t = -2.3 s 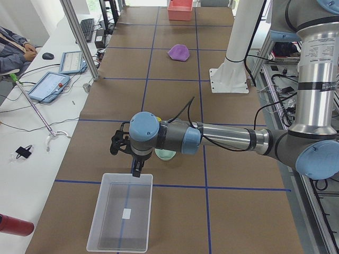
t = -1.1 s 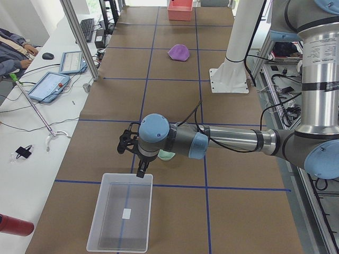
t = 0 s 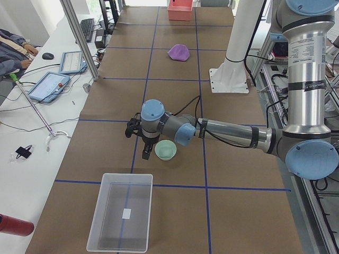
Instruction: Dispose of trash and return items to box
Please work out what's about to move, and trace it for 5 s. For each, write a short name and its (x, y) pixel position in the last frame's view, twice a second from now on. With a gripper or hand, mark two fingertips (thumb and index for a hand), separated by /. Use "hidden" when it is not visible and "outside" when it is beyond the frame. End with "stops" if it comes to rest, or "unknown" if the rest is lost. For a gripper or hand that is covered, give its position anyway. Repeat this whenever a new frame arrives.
pale green bowl: (166, 150) (166, 150) (166, 150) (164, 150) (162, 150) (159, 150) (142, 163) (116, 185) (116, 190) (120, 194) (123, 198)
robot's left gripper: (147, 157)/(152, 142) (151, 159)/(156, 145) (155, 163)/(159, 149) (158, 163)/(161, 154) (162, 158)/(162, 157) (162, 156)/(162, 156) (132, 169)/(132, 168) (108, 195)/(109, 194) (109, 207)/(109, 207) (117, 211)/(117, 210) (118, 208)/(119, 207)

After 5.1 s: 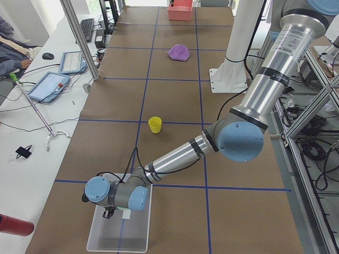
purple cloth: (179, 52) (179, 52) (179, 52) (179, 52) (179, 51) (180, 46) (179, 25) (177, 8) stops
hand on the left: (29, 60)/(32, 62) (29, 60)/(32, 62) (29, 60)/(32, 62) (29, 60)/(32, 62) (29, 60)/(32, 62) (29, 59)/(32, 61) (32, 55)/(35, 58) (35, 53)/(38, 56) stops
robot's left gripper: (117, 207)/(118, 204) (100, 185)/(105, 170) (112, 153)/(115, 139) (120, 146)/(123, 132) (120, 146)/(123, 132) (122, 145)/(125, 131) (132, 140)/(133, 128) (143, 132)/(144, 121) (152, 133)/(154, 123) (154, 133)/(156, 124) (154, 132)/(155, 126)
robot's right gripper: (172, 9)/(170, 5) (168, 16)/(168, 13) (168, 35)/(170, 32) (174, 47)/(176, 44) (177, 50)/(178, 48) (178, 40)/(178, 40) (176, 17)/(177, 17) (176, 1)/(176, 1) stops

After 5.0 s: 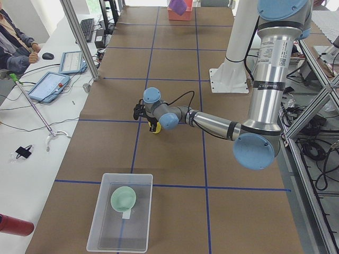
yellow cup: (155, 125) (154, 123) (154, 120) (149, 122) (139, 129) (133, 162) (126, 195) hidden hidden hidden (134, 229)
robot's left gripper: (154, 132)/(155, 125) (154, 128)/(154, 128) (153, 125)/(153, 124) (148, 123)/(149, 122) (135, 134)/(135, 134) (119, 168)/(119, 167) (117, 204)/(117, 204) (123, 226)/(124, 226) (129, 232)/(129, 231) (131, 233)/(131, 232) (119, 232)/(126, 217)
robot's right gripper: outside outside outside outside outside outside (167, 3)/outside (168, 9)/(169, 6) (169, 14)/(170, 11) stops

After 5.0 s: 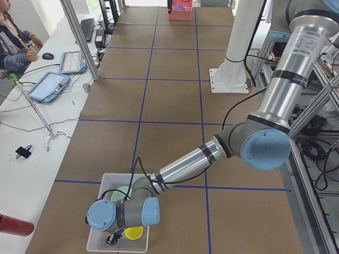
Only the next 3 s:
hand on the left: (34, 50)/(38, 52) (28, 60)/(29, 63) (22, 70)/(20, 73) (25, 66)/(24, 69) (30, 57)/(33, 60) (33, 51)/(37, 54) (36, 47)/(40, 49)
hand on the right: (38, 46)/(42, 47) outside outside outside outside outside (37, 41)/(41, 40)
robot's left gripper: (120, 233)/(127, 219) (101, 198)/(108, 181) (116, 152)/(121, 138) (135, 131)/(140, 117) (139, 133)/(144, 119) (142, 135)/(146, 121) (149, 139)/(153, 124)
robot's right gripper: (169, 15)/(170, 12) (170, 14)/(171, 11) (170, 10)/(171, 7) (171, 8)/(172, 5) (172, 5)/(172, 2) stops

